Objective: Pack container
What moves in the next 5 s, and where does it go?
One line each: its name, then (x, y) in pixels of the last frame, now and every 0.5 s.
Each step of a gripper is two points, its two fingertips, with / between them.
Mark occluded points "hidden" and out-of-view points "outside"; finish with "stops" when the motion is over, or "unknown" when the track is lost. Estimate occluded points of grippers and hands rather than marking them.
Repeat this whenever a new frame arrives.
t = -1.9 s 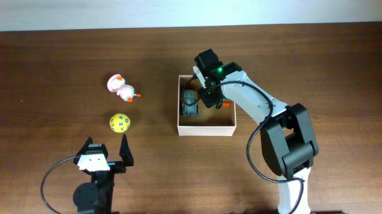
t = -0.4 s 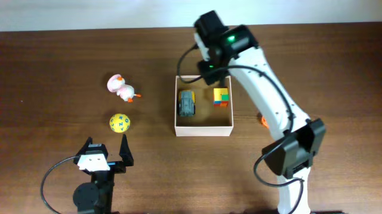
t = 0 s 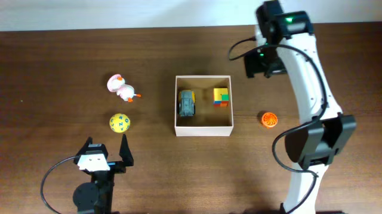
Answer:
orange lattice ball: (269, 119) (269, 119) (269, 120) (269, 121) (268, 121) (267, 122) (267, 122) (266, 104) (253, 84) (226, 79) (211, 85)
robot's right gripper: (249, 76)/(272, 73) (249, 102)/(269, 102) (252, 114)/(271, 116) (256, 116)/(274, 118) (260, 120)/(274, 122) (260, 121)/(273, 123) (260, 120)/(272, 123) (258, 104)/(271, 106) (247, 73)/(260, 74) (209, 79)/(221, 76) (202, 87)/(213, 83)

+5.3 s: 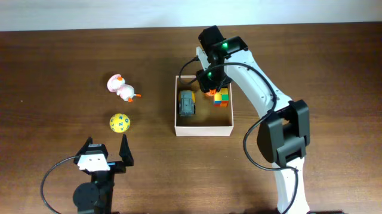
orange lattice ball: (209, 89) (204, 95) (204, 100) stops
robot's left gripper: (92, 138)/(123, 135) (92, 138)/(123, 135) (92, 138)/(123, 135) (92, 138)/(123, 135) (92, 138)/(123, 135) (92, 138)/(123, 135) (92, 138)/(123, 135) (97, 137)/(128, 136) (91, 103)/(123, 102) (105, 88)/(130, 83) (103, 94)/(129, 85)
robot's right gripper: (201, 89)/(212, 85) (195, 96)/(206, 91) (196, 97)/(207, 91) (195, 88)/(208, 81) (240, 69)/(259, 67) (283, 63)/(311, 71) (290, 63)/(318, 73) stops

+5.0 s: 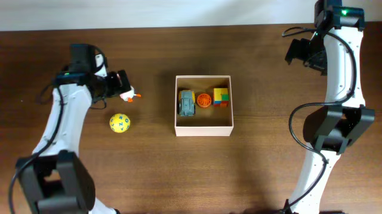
pink and white toy duck: (122, 88) (122, 88) (122, 88) (122, 89) (122, 89) (122, 90) (123, 91) (123, 87) (130, 81) (152, 84) (153, 88)
robot's left gripper: (103, 94)/(129, 85) (117, 99)/(140, 86) (114, 95)/(134, 78) (116, 97)/(134, 82) (118, 98)/(133, 86) (117, 100)/(132, 88) (119, 100)/(130, 92) (122, 93)/(131, 88) (121, 76)/(131, 73) (125, 65)/(136, 63) (143, 73)/(160, 72)

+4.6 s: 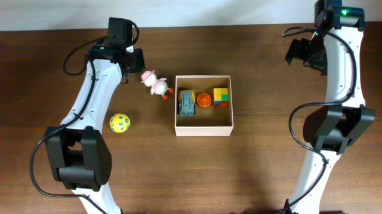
pink and white toy duck: (156, 84) (153, 89) (153, 89) (150, 92) (148, 95) (147, 97) (148, 87) (159, 82) (177, 88) (194, 99) (198, 110)
robot's left gripper: (125, 65)/(139, 63) (148, 76)/(165, 75) (149, 82)/(166, 81) (143, 89)/(161, 89) (142, 98)/(158, 98) (149, 98)/(152, 98) (150, 88)/(151, 88) (149, 69)/(151, 69) (179, 88)/(180, 88) (196, 95)/(197, 96) (201, 110)/(202, 110)

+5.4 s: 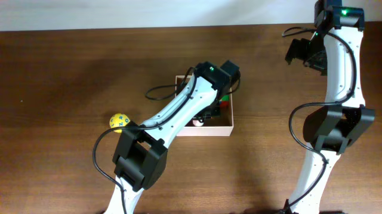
pink and white toy duck: (196, 117) (196, 117) (204, 111) (211, 117) stops
robot's left gripper: (195, 117)/(196, 117) (188, 115)/(208, 113) (202, 92)/(224, 90) (195, 67)/(225, 69) (123, 76)/(154, 71) (119, 100)/(148, 97) (114, 114)/(143, 116) (105, 123)/(133, 121) (112, 131)/(140, 130) (117, 135)/(137, 134) (122, 133)/(134, 132)

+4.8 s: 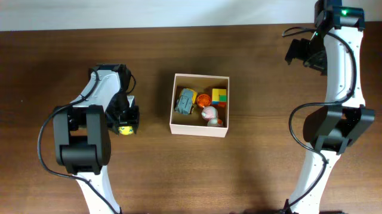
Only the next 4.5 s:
yellow ball with blue letters: (125, 126) (126, 119) hidden hidden hidden (176, 112) (183, 116) (188, 118) stops
robot's left gripper: (120, 135)/(135, 134) (123, 125)/(135, 125) (129, 105)/(140, 105) (132, 72)/(145, 73) (168, 88)/(179, 95) (168, 113)/(178, 120) (174, 117)/(184, 124) (173, 113)/(194, 131) (176, 107)/(197, 125) (166, 59)/(194, 74)

